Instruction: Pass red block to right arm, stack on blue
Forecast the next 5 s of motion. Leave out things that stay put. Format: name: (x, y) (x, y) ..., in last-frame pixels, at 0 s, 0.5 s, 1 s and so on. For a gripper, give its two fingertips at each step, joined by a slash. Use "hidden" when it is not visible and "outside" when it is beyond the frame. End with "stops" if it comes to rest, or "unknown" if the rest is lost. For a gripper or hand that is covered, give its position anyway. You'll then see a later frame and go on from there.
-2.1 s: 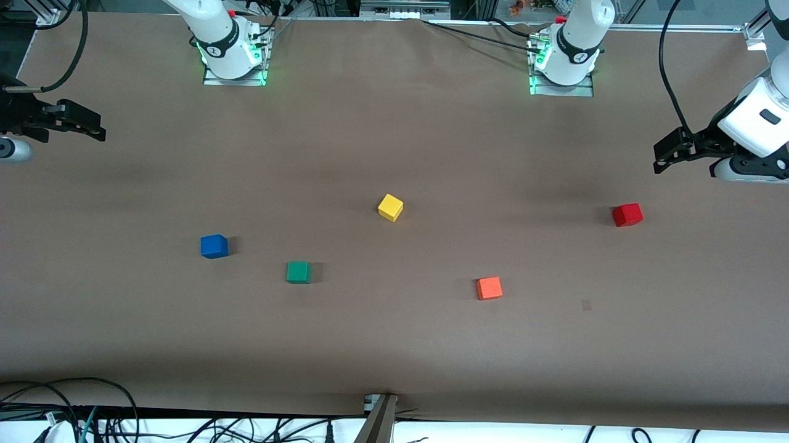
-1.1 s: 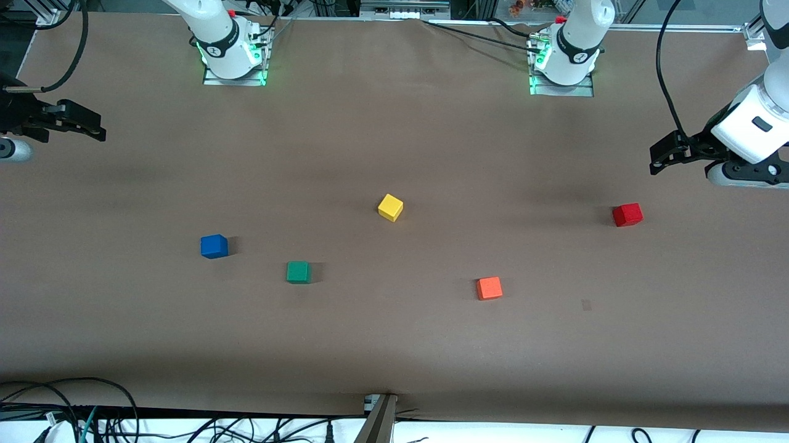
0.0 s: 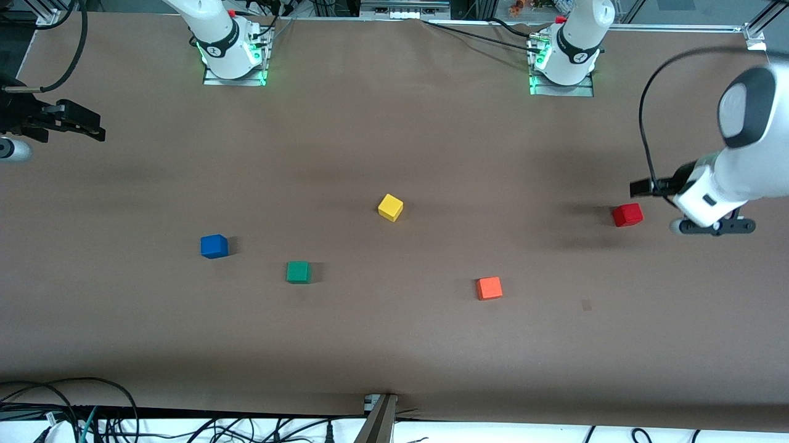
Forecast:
red block: (627, 214) (627, 214) (627, 214) (627, 214) (627, 215) (623, 221) (616, 230) (581, 240) (527, 249) (462, 254) (383, 236)
robot's left gripper: (632, 192)/(673, 192) (618, 213)/(654, 212) (616, 217)/(649, 215) (612, 216)/(645, 215) (614, 219)/(643, 217) (618, 221)/(637, 219) (610, 227)/(631, 229) (589, 237)/(609, 245) (543, 241)/(556, 259) (450, 242)/(455, 266) (374, 225)/(375, 251)
robot's right gripper: (49, 137)/(101, 136) (48, 137)/(100, 136) (48, 137)/(100, 136) (48, 138)/(100, 137) (50, 139)/(101, 138) (50, 139)/(102, 138) (50, 139)/(102, 138) (63, 146)/(113, 145) (79, 152)/(127, 149) (141, 165)/(178, 159) (213, 184)/(234, 180)

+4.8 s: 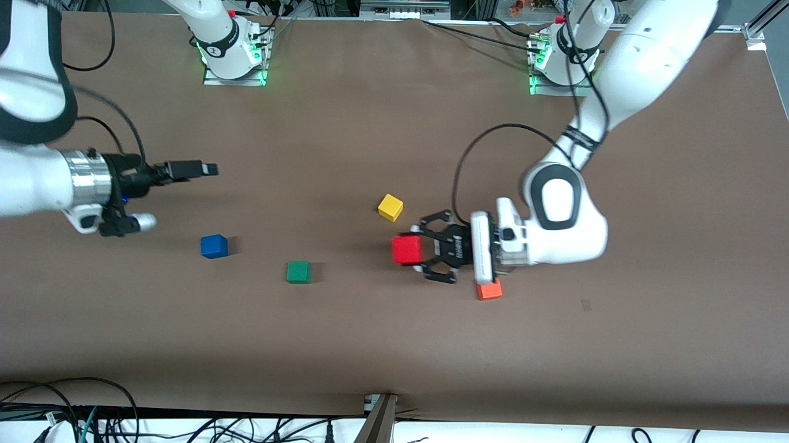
red block: (407, 250) (345, 214) (330, 207) (325, 208) (325, 212) (327, 217) (329, 220) (330, 223) (324, 225) (296, 226) (268, 226)
robot's left gripper: (402, 237)/(404, 263) (336, 203)/(336, 228) (322, 197)/(322, 221) (318, 198)/(319, 224) (317, 203)/(318, 229) (318, 206)/(319, 232) (320, 210)/(322, 236) (327, 205)/(332, 248) (353, 224)/(362, 269) (380, 223)/(389, 271) (438, 234)/(448, 283)
robot's right gripper: (186, 175)/(213, 169) (248, 197)/(258, 198) (281, 214)/(286, 215) (305, 221)/(308, 222) (311, 223)/(313, 223) (313, 218)/(314, 218) (319, 220)/(320, 219) (325, 217)/(327, 216) (318, 220)/(321, 219) (300, 224)/(305, 222) (269, 226)/(278, 222)

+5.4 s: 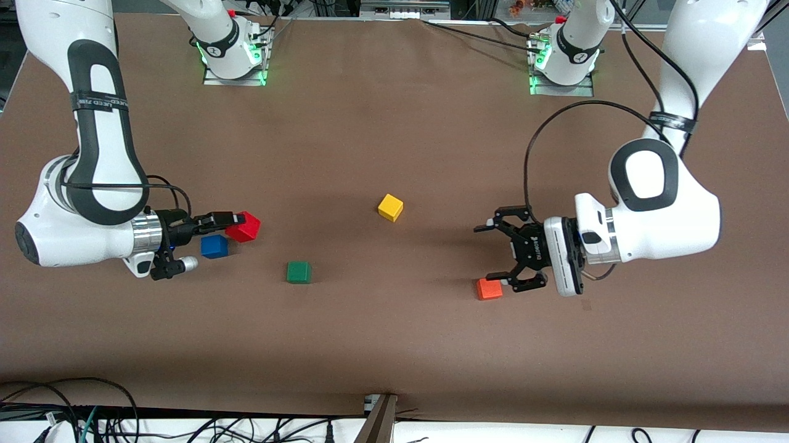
red block: (244, 226) (227, 228) (210, 229) (198, 231) (200, 234) stops
robot's left gripper: (474, 231)/(485, 275) (521, 213)/(534, 252) (555, 211)/(579, 243) (597, 205)/(640, 222) (621, 207)/(670, 220) (636, 196)/(691, 204) (628, 191)/(683, 196) (631, 192)/(686, 197) (645, 188)/(701, 192) (673, 181)/(729, 179) (674, 160)/(731, 160)
robot's right gripper: (231, 223)/(244, 219) (195, 221)/(211, 215) (181, 224)/(198, 218) (184, 229)/(201, 223) (186, 234)/(204, 227) (188, 236)/(206, 229) (189, 236)/(207, 229) (190, 237)/(207, 230) (189, 239)/(207, 232) (185, 246)/(214, 234) (177, 251)/(209, 237)

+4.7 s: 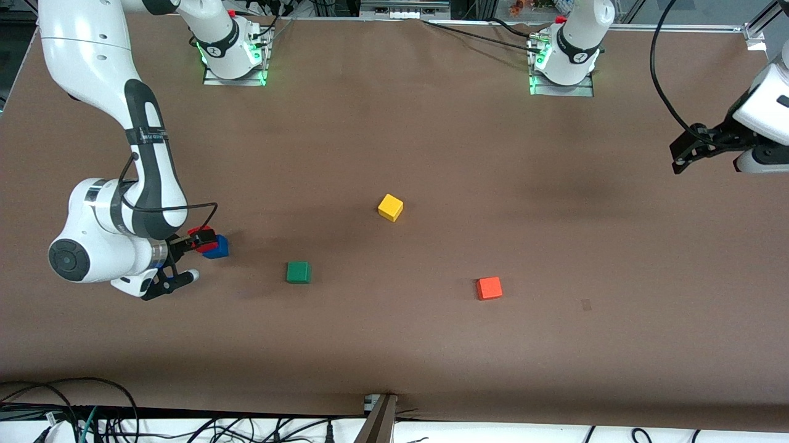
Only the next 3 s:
robot's left gripper: (674, 169)/(731, 167) (678, 160)/(735, 159) (665, 165)/(719, 166) (653, 182)/(704, 185) stops
robot's right gripper: (182, 251)/(213, 239) (169, 246)/(201, 231) (136, 226)/(171, 212) (102, 195)/(143, 188) (75, 146)/(120, 145) (47, 125)/(98, 125) (46, 114)/(97, 113)

